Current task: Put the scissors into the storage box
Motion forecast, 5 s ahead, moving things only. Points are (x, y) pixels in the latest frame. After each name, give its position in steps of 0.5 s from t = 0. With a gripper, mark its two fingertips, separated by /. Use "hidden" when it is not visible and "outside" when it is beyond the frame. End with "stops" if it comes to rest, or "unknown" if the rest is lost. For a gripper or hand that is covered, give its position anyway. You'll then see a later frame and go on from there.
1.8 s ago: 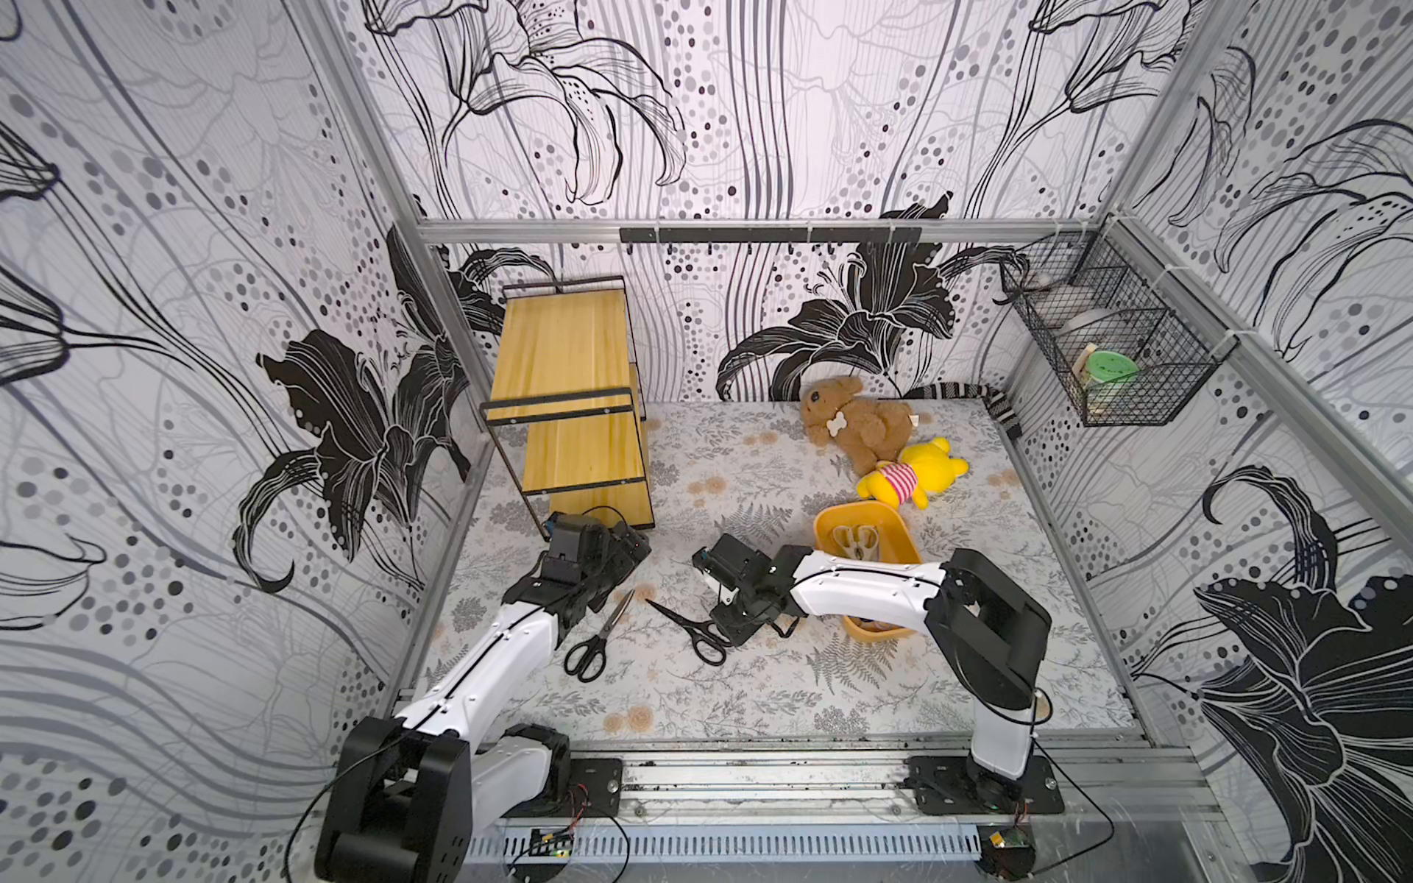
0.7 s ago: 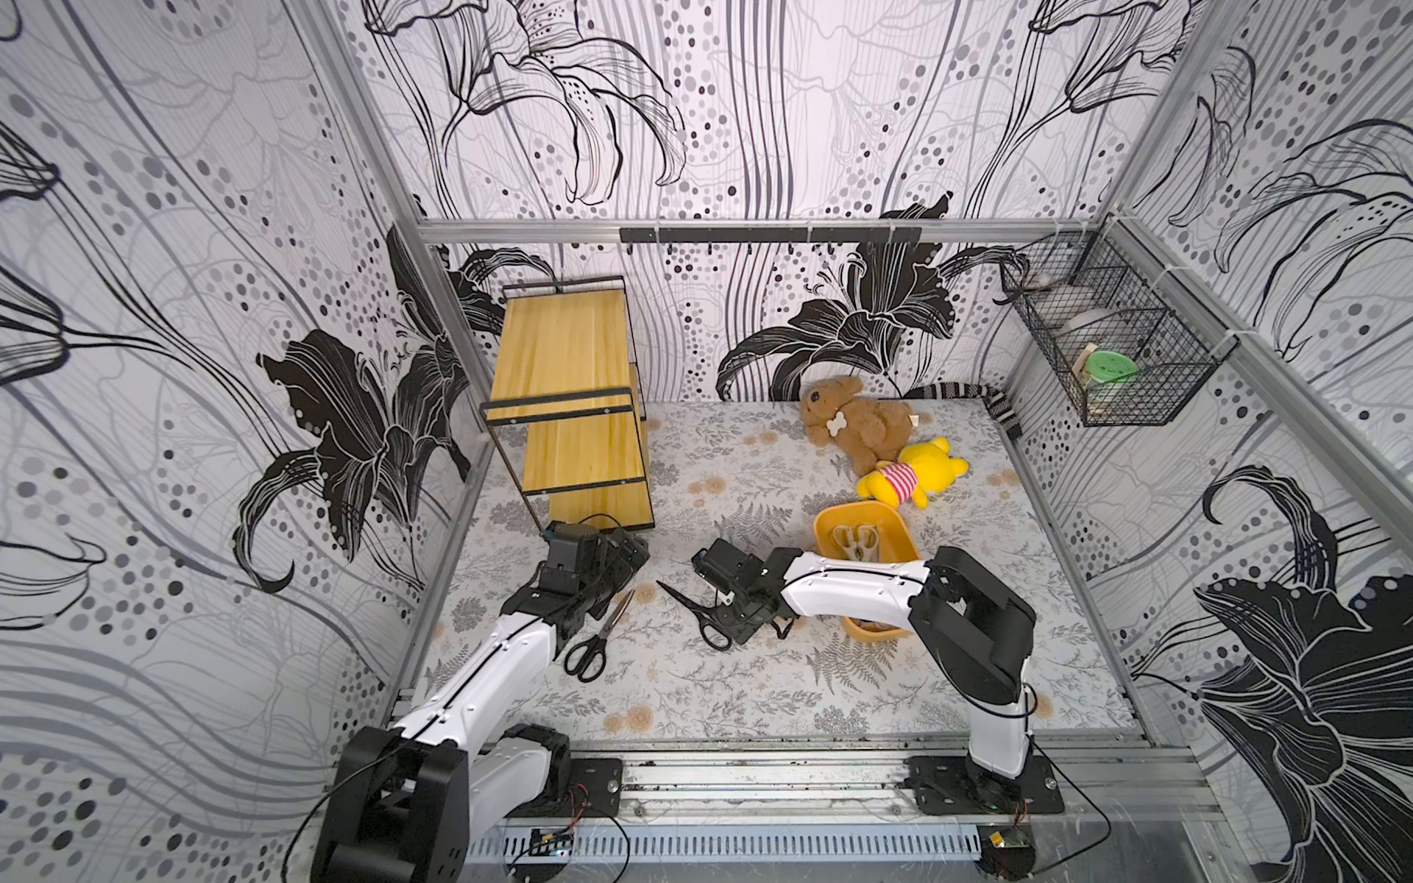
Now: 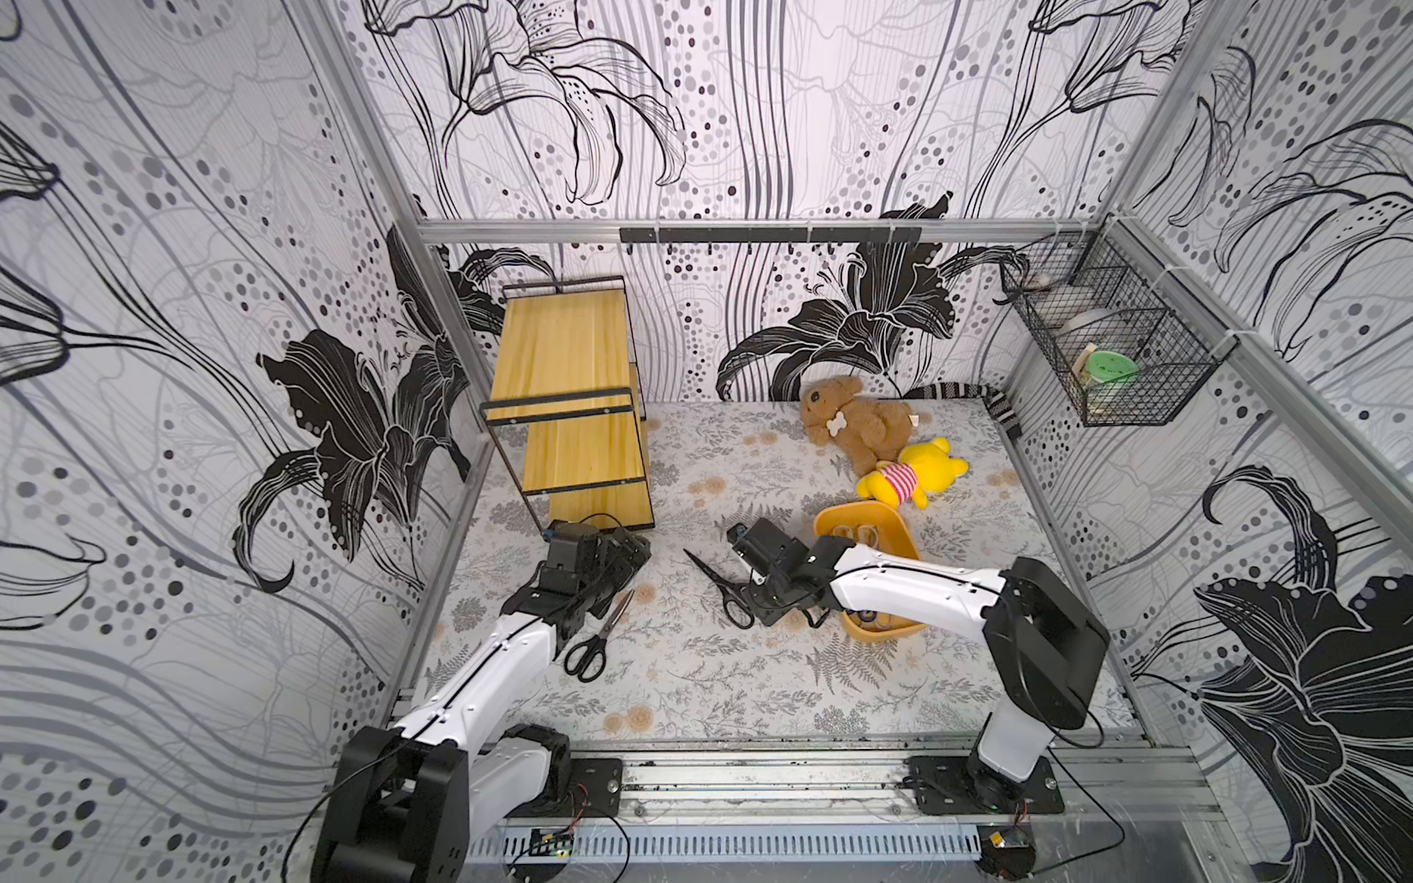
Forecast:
large all-black scissors: (726, 589) (786, 583) (845, 576) (861, 581) stops
black-handled scissors with silver blades: (596, 640) (596, 640) (596, 640) (596, 640) (596, 640) (596, 640) (596, 642) (615, 642) (670, 628) (711, 614) (702, 611)
left gripper: (636, 536)/(649, 554) (637, 535)/(650, 553) (638, 534)/(651, 552) (638, 536)/(651, 554) (628, 553)/(641, 573) (617, 575)/(630, 595) (610, 591)/(623, 610) (634, 600)/(647, 616) (699, 590)/(714, 608) (746, 576)/(759, 594) (677, 555)/(691, 571)
right gripper: (742, 596)/(757, 614) (792, 591)/(803, 608) (841, 586)/(849, 602) (854, 589)/(861, 607) (867, 558)/(871, 578) (843, 567)/(853, 584) (841, 567)/(852, 585) (839, 565)/(850, 583) (838, 566)/(849, 584) (832, 567)/(843, 585) (754, 590)/(769, 608)

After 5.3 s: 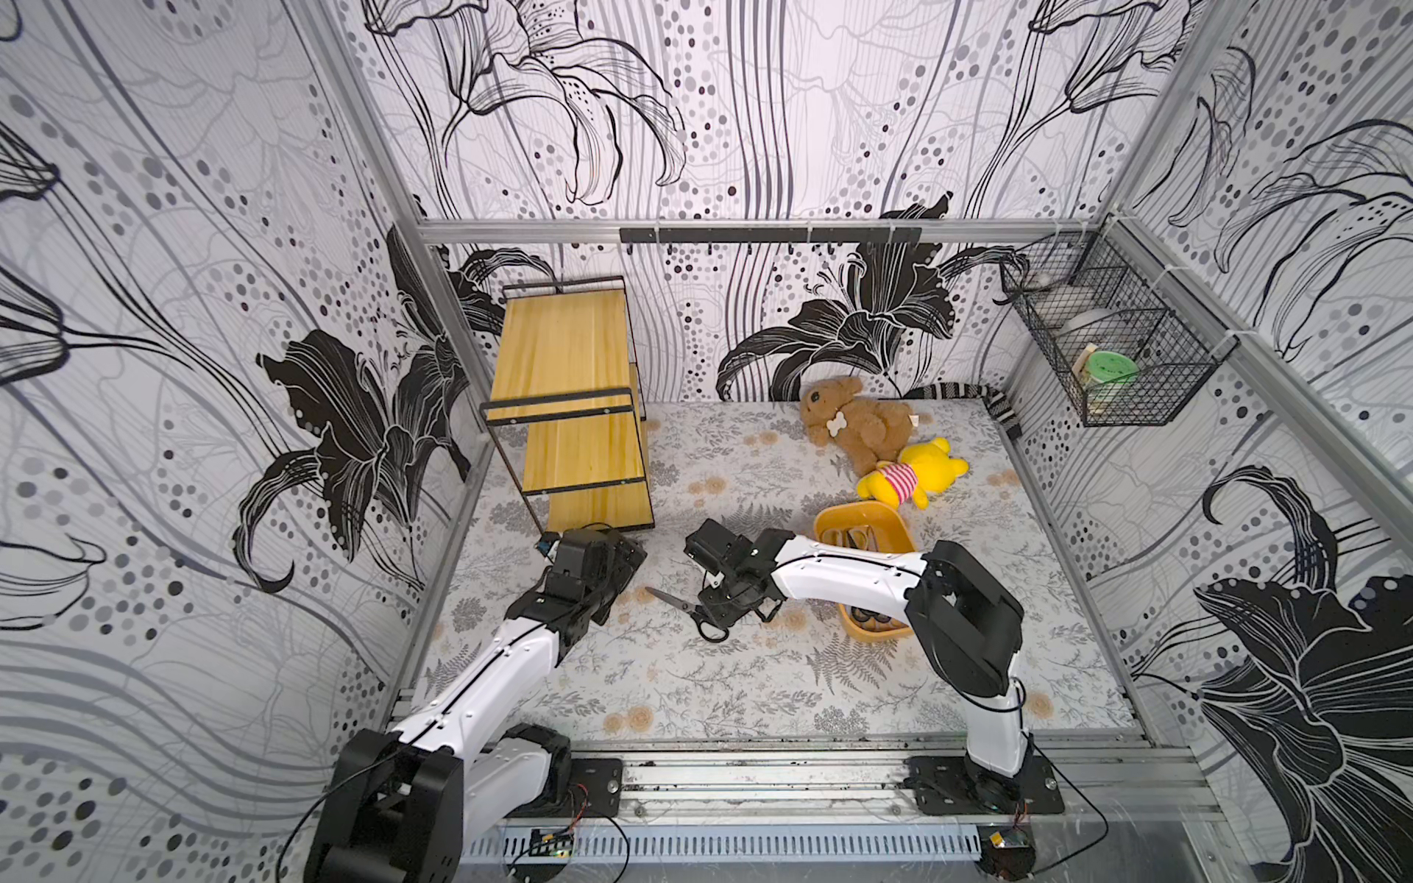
black-handled scissors with silver blades: (695, 609) (695, 609) (698, 608) (720, 599) (796, 542) (849, 568) (858, 578) stops
left gripper: (631, 541)/(645, 556) (629, 546)/(642, 562) (629, 549)/(642, 565) (631, 559)/(644, 572) (651, 564)/(664, 580) (727, 565)/(740, 584) (734, 562)/(747, 582) (704, 550)/(717, 570) (639, 528)/(653, 546) stops
right gripper: (702, 605)/(720, 623) (702, 606)/(719, 623) (705, 607)/(720, 623) (730, 604)/(743, 620) (814, 562)/(826, 579) (849, 585)/(857, 603) (859, 579)/(865, 597) (862, 560)/(868, 578) (848, 541)/(855, 562) (836, 536)/(845, 558) (835, 536)/(843, 558)

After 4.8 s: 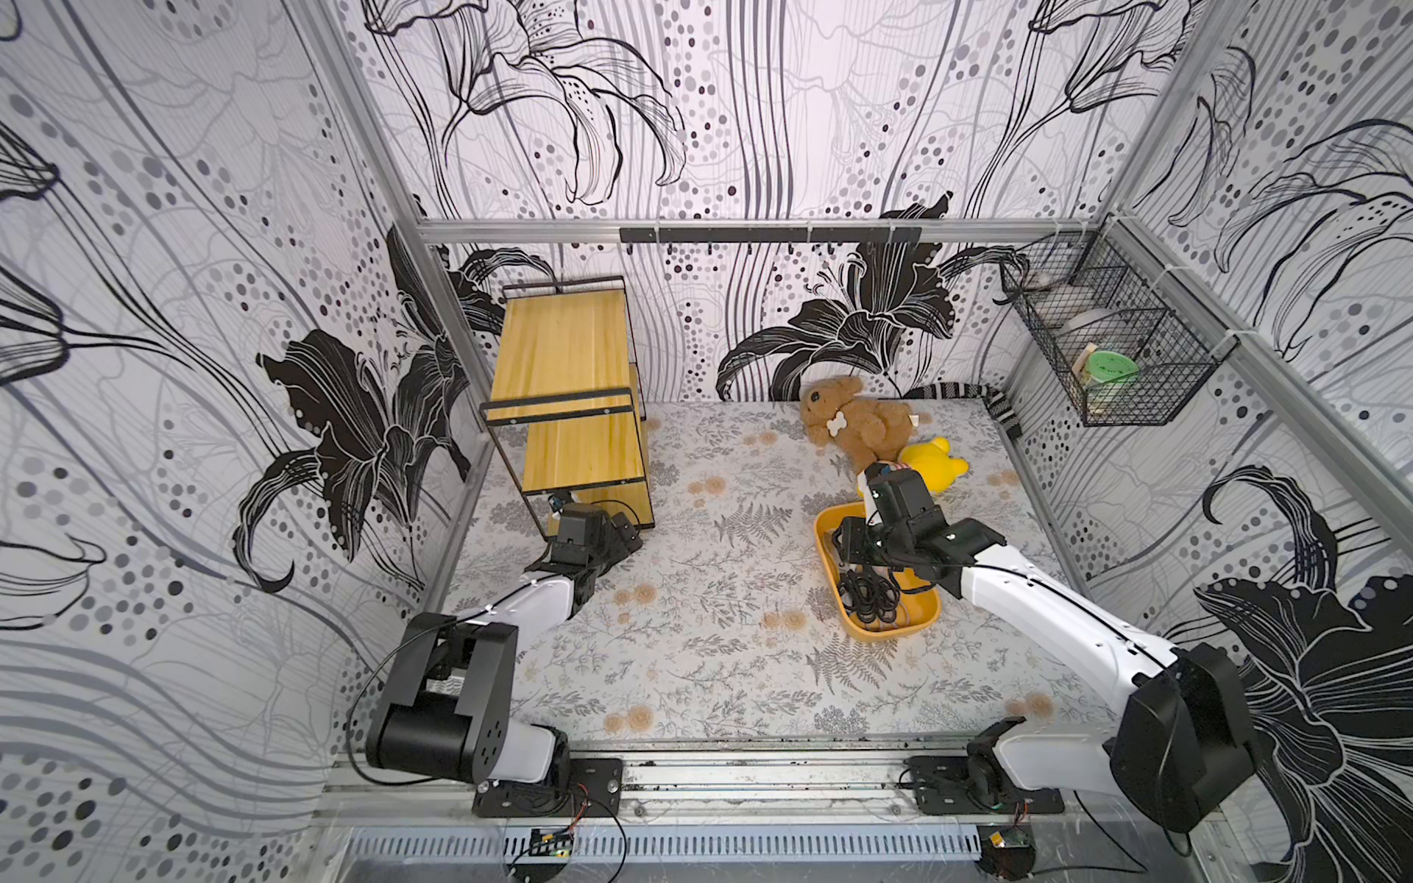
small black scissors: hidden hidden hidden hidden (636, 583) (634, 583) (635, 583) (638, 583) (640, 581) (692, 585) (787, 567)
left gripper: (627, 525)/(640, 543) (631, 532)/(645, 550) (665, 552)/(678, 576) (698, 532)/(716, 553) (618, 526)/(631, 541) (609, 528)/(622, 541) (604, 529)/(617, 543) (603, 530)/(616, 543) (603, 532)/(616, 545) (604, 534)/(618, 548) (615, 537)/(628, 554)
right gripper: (835, 536)/(843, 558) (835, 536)/(843, 558) (835, 536)/(843, 558) (796, 550)/(805, 575) (688, 561)/(699, 584) (646, 572)/(662, 594) (639, 579)/(653, 599) (636, 581)/(651, 600) (639, 582)/(653, 599) (689, 587)/(702, 601) (782, 572)/(796, 585)

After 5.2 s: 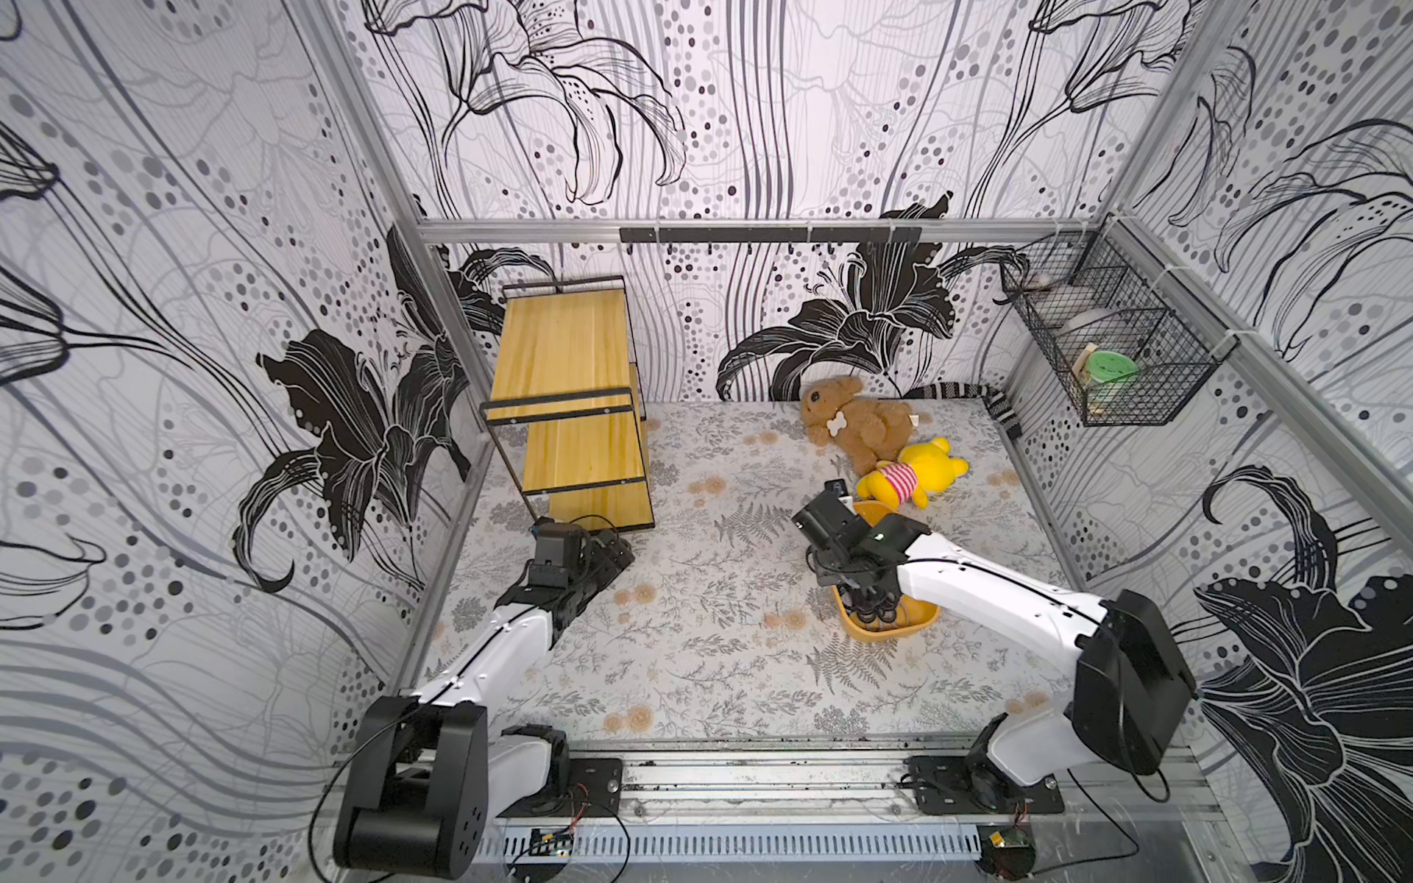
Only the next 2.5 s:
small black scissors: (823, 556) (855, 573) stops
left gripper: (620, 539)/(634, 556) (639, 528)/(653, 553) (631, 522)/(647, 550) (587, 522)/(628, 534) (539, 528)/(611, 518) (533, 521)/(605, 508)
right gripper: (819, 563)/(832, 576) (851, 574)/(865, 589) (864, 568)/(877, 582) (898, 544)/(930, 550) (921, 533)/(977, 531) (925, 530)/(984, 532)

